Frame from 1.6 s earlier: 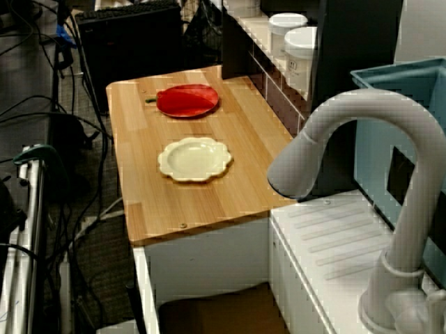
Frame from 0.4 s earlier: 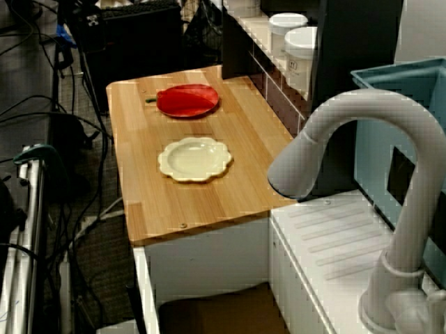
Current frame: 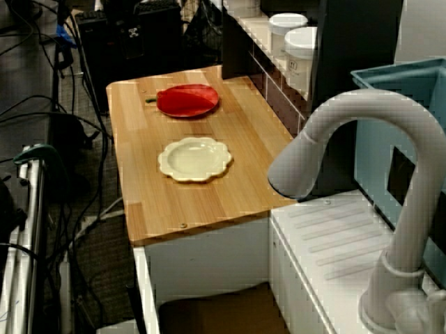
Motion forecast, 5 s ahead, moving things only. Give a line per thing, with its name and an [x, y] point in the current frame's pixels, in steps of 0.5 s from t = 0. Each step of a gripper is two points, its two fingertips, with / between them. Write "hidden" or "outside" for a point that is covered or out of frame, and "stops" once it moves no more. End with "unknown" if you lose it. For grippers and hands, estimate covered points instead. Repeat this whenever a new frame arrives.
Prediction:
red chili pepper: [181, 101] [181, 101] [181, 101] [181, 101] [181, 101] [181, 101] [181, 101] [180, 99] [180, 100] [176, 89] [169, 82]
black robot gripper: [134, 56]/[127, 39] [136, 53]/[129, 37] [139, 50]/[132, 34] [147, 59]/[141, 43] [159, 76]/[153, 58] [169, 89]/[163, 71] [168, 101]/[165, 81] [170, 114]/[168, 94] [172, 115]/[170, 98] [167, 103]/[165, 88] [157, 97]/[158, 83]

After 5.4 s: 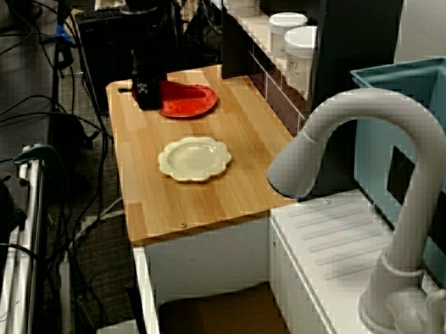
red chili pepper: [164, 90] [176, 121] [179, 122] [183, 124] [183, 132] [182, 143] [182, 148] stops
black robot gripper: [150, 109]/[153, 93] [162, 139]/[166, 120] [166, 139]/[169, 121] [170, 140]/[173, 122] [170, 145]/[174, 128] [170, 150]/[174, 134] [165, 154]/[174, 131] [156, 125]/[158, 101] [148, 109]/[148, 87] [146, 99]/[144, 78] [146, 97]/[144, 76]

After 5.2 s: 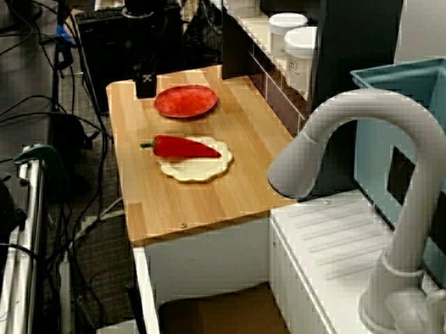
red chili pepper: [182, 148] [182, 148] [182, 148] [182, 148] [182, 148] [182, 148] [182, 148] [182, 148] [182, 148] [181, 148] [178, 137]
black robot gripper: [146, 97]/[144, 76] [148, 98]/[146, 77] [151, 100]/[148, 79] [149, 105]/[148, 84] [149, 112]/[149, 90] [155, 117]/[155, 95] [168, 134]/[169, 110] [173, 145]/[175, 122] [171, 150]/[175, 129] [170, 155]/[174, 136] [167, 147]/[170, 130]

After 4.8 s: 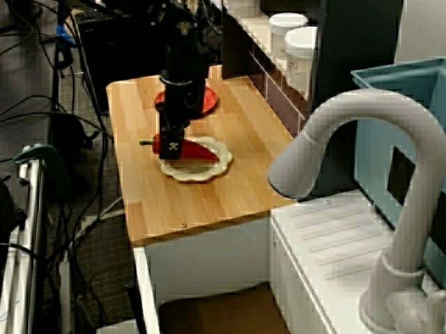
red chili pepper: [181, 148] [174, 121] [166, 93] [169, 75] [176, 73] [178, 83] [179, 93] [181, 96] stops
black robot gripper: [169, 159]/[174, 141] [162, 131]/[164, 114] [155, 102]/[153, 88] [161, 85]/[156, 73] [170, 83]/[164, 71] [173, 91]/[165, 79] [175, 97]/[165, 82] [171, 101]/[169, 84] [168, 101]/[173, 84] [166, 99]/[178, 85] [163, 97]/[174, 84]

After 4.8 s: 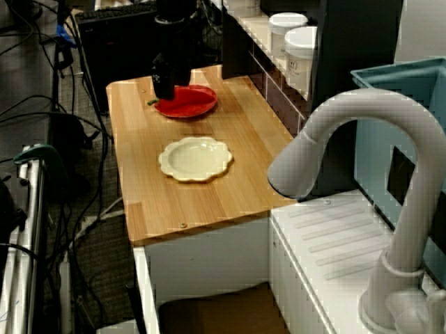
red chili pepper: [181, 97] [181, 97] [181, 97] [181, 97] [181, 97] [181, 97] [179, 97] [173, 83] [175, 74] [180, 99] [186, 123]
black robot gripper: [164, 98]/[181, 85] [162, 96]/[163, 83] [165, 95]/[154, 81] [173, 93]/[160, 79] [182, 97]/[168, 83] [187, 102]/[175, 88] [183, 108]/[177, 95] [179, 92]/[173, 80] [180, 84]/[176, 72] [184, 109]/[184, 95] [188, 134]/[191, 119]

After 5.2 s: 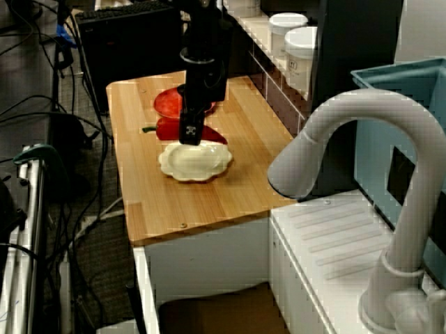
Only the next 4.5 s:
red chili pepper: [188, 133] [187, 142] [186, 150] [185, 157] [185, 157] [186, 157] [187, 156] [184, 145] [178, 126] [173, 111]
black robot gripper: [190, 144]/[194, 129] [186, 146]/[192, 128] [182, 147]/[190, 128] [178, 151]/[190, 130] [174, 164]/[195, 144] [174, 165]/[196, 146] [175, 171]/[196, 152] [172, 161]/[190, 143] [167, 140]/[181, 123] [163, 123]/[174, 107]

